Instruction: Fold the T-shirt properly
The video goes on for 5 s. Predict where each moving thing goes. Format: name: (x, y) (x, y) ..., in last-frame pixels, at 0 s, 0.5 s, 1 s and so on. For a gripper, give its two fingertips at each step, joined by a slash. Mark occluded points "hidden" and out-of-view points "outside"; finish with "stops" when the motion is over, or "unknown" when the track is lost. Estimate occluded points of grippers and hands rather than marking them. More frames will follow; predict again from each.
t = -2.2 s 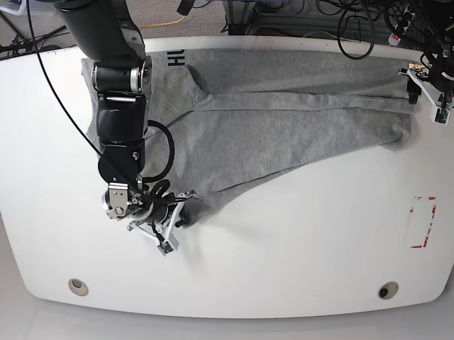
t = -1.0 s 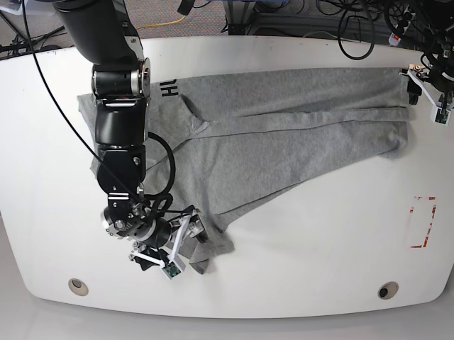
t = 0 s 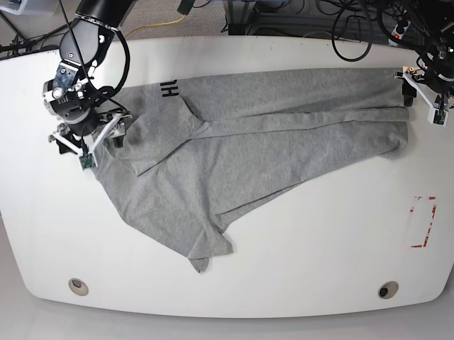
grey T-shirt: (224, 145) (224, 145) (224, 145) (225, 135) (226, 125) stops
robot's left gripper: (432, 111)/(409, 105) (429, 101)/(402, 96) (413, 95)/(398, 92) (411, 87)/(406, 85) (420, 85)/(410, 82) (436, 122)/(412, 116) (432, 159)/(408, 154) (412, 155)/(391, 152) (387, 157)/(385, 157) (393, 161)/(392, 161) (403, 158)/(403, 158)
robot's right gripper: (120, 150)/(91, 156) (96, 113)/(71, 113) (94, 110)/(82, 109) (94, 93)/(91, 93) (102, 77)/(96, 77) (99, 96)/(81, 98) (116, 148)/(97, 152) (126, 154)/(107, 160) (128, 175)/(110, 179) (129, 221)/(114, 221) (138, 215)/(123, 215)

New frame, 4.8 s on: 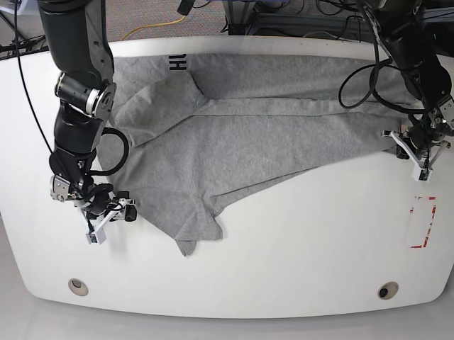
grey T-shirt: (226, 125) (228, 125) (228, 125) (228, 125) (233, 127) (238, 132) stops
robot's left gripper: (400, 159)/(400, 159) (403, 158)/(402, 158) (406, 162)/(406, 162) (406, 162)/(405, 161) (413, 174)/(412, 174) (418, 183)/(417, 183) (416, 152)/(410, 150) (423, 175)/(398, 172) (419, 170)/(396, 171) (421, 167)/(399, 169) (409, 177)/(388, 179)
robot's right gripper: (131, 220)/(117, 219) (154, 212)/(140, 212) (148, 217)/(133, 217) (131, 208)/(112, 207) (160, 209)/(143, 210) (154, 211)/(153, 211) stops

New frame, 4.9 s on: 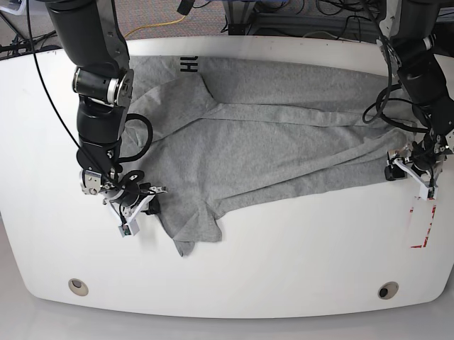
grey T-shirt: (240, 135) (241, 135) (243, 143) (247, 152) (250, 151) (251, 145) (249, 138) (247, 131) (244, 123) stops
robot's left gripper: (411, 176)/(390, 178) (401, 177)/(396, 177) (395, 188)/(394, 188) (402, 215)/(401, 215) (409, 230)/(407, 230) (407, 216)/(406, 216) (416, 182)/(415, 182) (418, 201)/(417, 201) (412, 166)/(411, 165) (415, 144)/(406, 139) (422, 149)/(403, 141)
robot's right gripper: (154, 210)/(154, 210) (154, 210)/(154, 210) (152, 213)/(151, 213) (136, 233)/(135, 233) (126, 229)/(125, 229) (119, 218)/(119, 219) (115, 177)/(114, 177) (112, 157)/(111, 157) (115, 138)/(114, 138) (120, 124)/(113, 127) (138, 124)/(108, 135)

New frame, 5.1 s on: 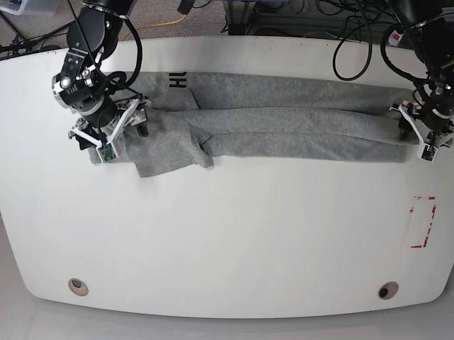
grey T-shirt: (244, 120) (245, 119) (245, 118) (245, 118) (247, 117) (247, 117) (247, 117) (246, 117) (246, 117) (246, 120) (223, 120)
robot's left gripper: (423, 150)/(404, 143) (412, 130)/(394, 124) (413, 131)/(395, 125) (413, 131)/(395, 125) (413, 131)/(394, 124) (410, 146)/(391, 140) (436, 137)/(414, 139) (424, 121)/(404, 125) (407, 129)/(392, 131) (401, 139)/(399, 138) (324, 148)/(321, 147)
robot's right gripper: (141, 135)/(111, 145) (143, 170)/(122, 175) (154, 172)/(135, 175) (133, 174)/(132, 174) (121, 139)/(119, 140) (133, 130)/(104, 139) (164, 130)/(137, 136) (162, 125)/(137, 131) stops

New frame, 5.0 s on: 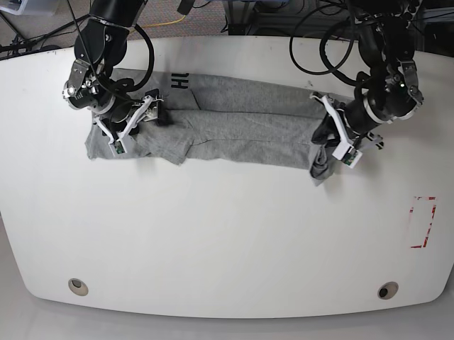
grey T-shirt: (223, 120) (207, 119) (206, 119) (205, 119) (204, 119) (204, 119) (205, 120) (207, 124) (209, 128) (224, 130) (241, 128)
robot's left gripper: (324, 148)/(321, 147) (269, 141)/(266, 139) (247, 155)/(238, 147) (233, 145)/(222, 132) (291, 148)/(279, 140) (311, 145)/(308, 143) (318, 143)/(314, 141) (317, 135)/(314, 133) (308, 139)/(305, 138) (298, 135)/(295, 134) (297, 133)/(294, 132)
robot's right gripper: (163, 124)/(138, 130) (163, 125)/(138, 130) (163, 125)/(138, 130) (163, 129)/(137, 134) (147, 148)/(120, 153) (88, 130)/(69, 123) (117, 117)/(100, 111) (121, 116)/(119, 116) (120, 138)/(118, 138) (183, 146)/(182, 147) (235, 138)/(233, 139)

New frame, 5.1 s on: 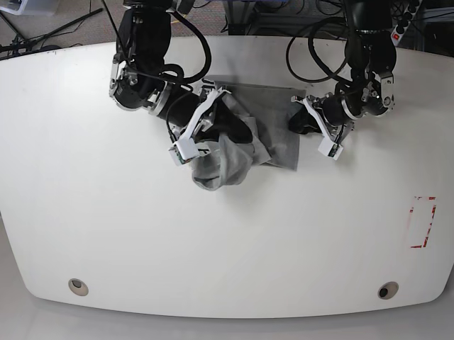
grey T-shirt: (245, 127) (249, 124) (251, 123) (253, 122) (253, 123) (250, 126) (249, 126) (250, 126) (258, 125) (258, 125) (260, 130)
robot's left gripper: (297, 132)/(294, 131) (299, 134)/(292, 131) (342, 162)/(330, 158) (409, 138)/(396, 133) (403, 126)/(390, 121) (315, 127)/(303, 117) (292, 110)/(280, 101) (320, 125)/(309, 115) (313, 132)/(301, 121) (309, 104)/(298, 93) (313, 138)/(302, 129)
robot's right gripper: (243, 141)/(241, 142) (277, 129)/(257, 141) (255, 124)/(237, 139) (267, 117)/(250, 136) (260, 153)/(248, 163) (203, 175)/(189, 184) (193, 161)/(180, 168) (174, 162)/(161, 170) (194, 164)/(181, 173) (198, 159)/(185, 167) (192, 139)/(180, 148)

